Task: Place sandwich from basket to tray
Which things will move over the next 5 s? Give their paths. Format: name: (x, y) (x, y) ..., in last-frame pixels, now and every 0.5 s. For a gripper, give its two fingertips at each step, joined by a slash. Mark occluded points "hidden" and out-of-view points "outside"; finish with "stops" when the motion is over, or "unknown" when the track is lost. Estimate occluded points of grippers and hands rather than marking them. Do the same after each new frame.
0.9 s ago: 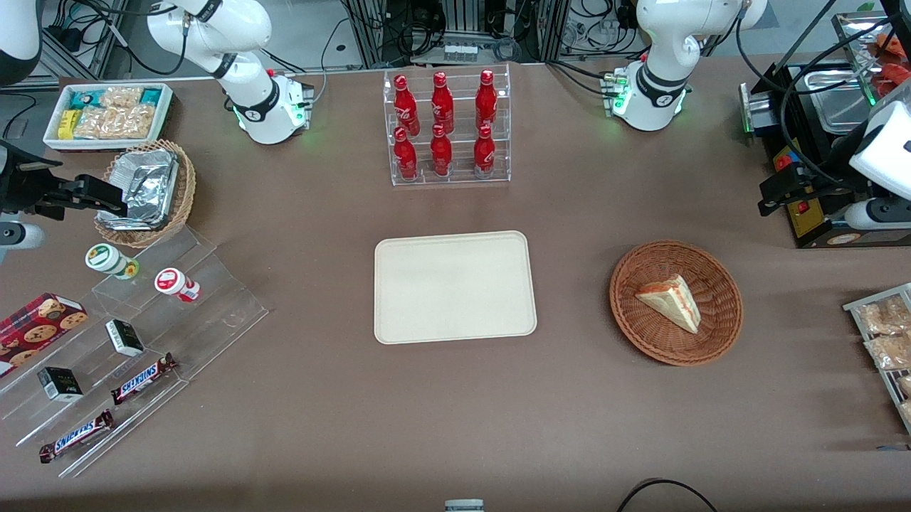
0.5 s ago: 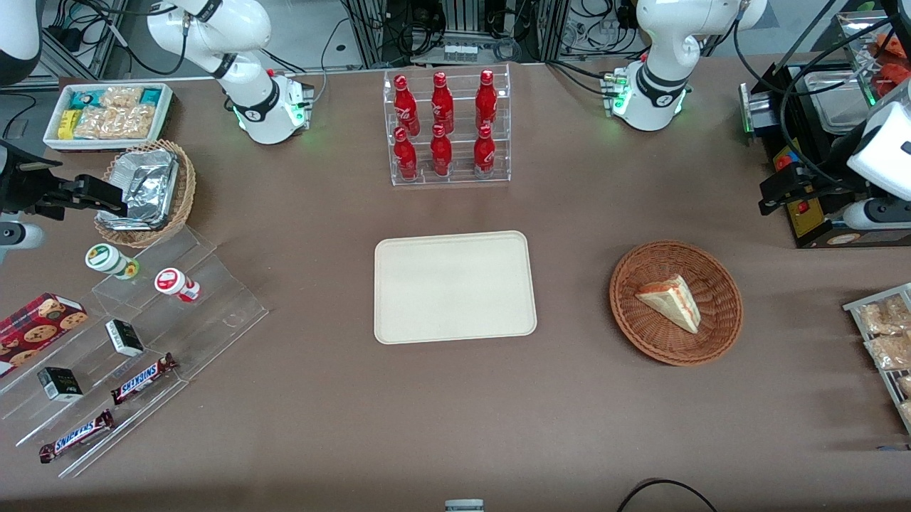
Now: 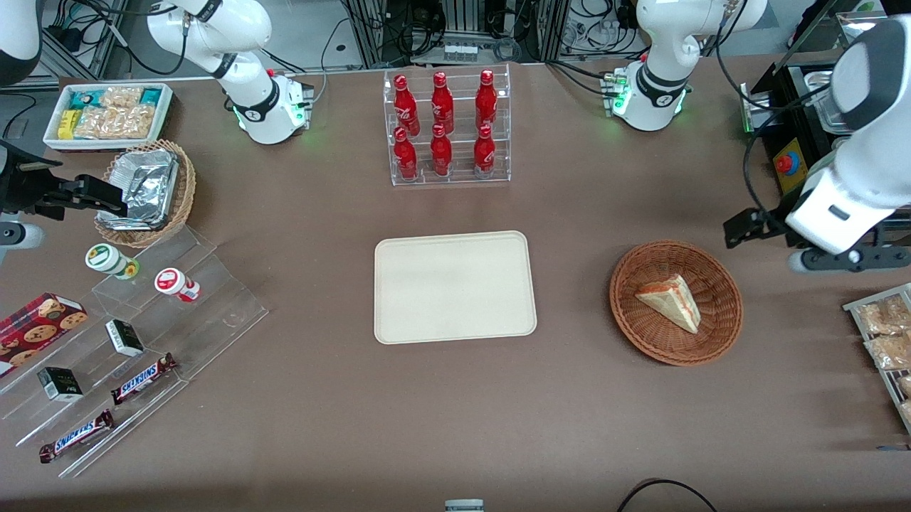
wrapped triangular sandwich: (672, 302) (672, 302) (672, 302) (672, 302) (672, 302) (672, 302) (672, 302) (670, 306) (652, 294) (567, 292) (498, 291)
gripper: (730, 244)/(785, 241) (701, 278)/(744, 264) (686, 292)/(716, 269) (680, 293)/(704, 266) (670, 300)/(693, 274) (666, 304)/(688, 278) (664, 303)/(677, 288) (670, 301)/(675, 295) (650, 284)/(656, 281) (548, 269)/(555, 268) (474, 260)/(481, 259)

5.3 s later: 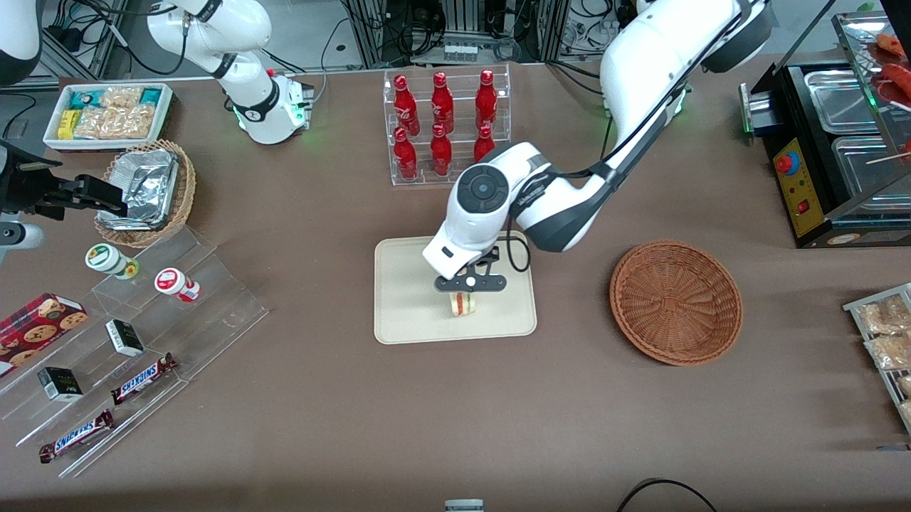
gripper: (458, 267)/(465, 267) (451, 270)/(457, 270) (450, 268)/(456, 268) (439, 266)/(464, 267) (434, 276)/(474, 272) (510, 289)/(555, 273) (595, 282)/(642, 263) (660, 262)/(712, 243) (737, 236)/(793, 224) (775, 216)/(833, 210) (785, 203)/(844, 199)

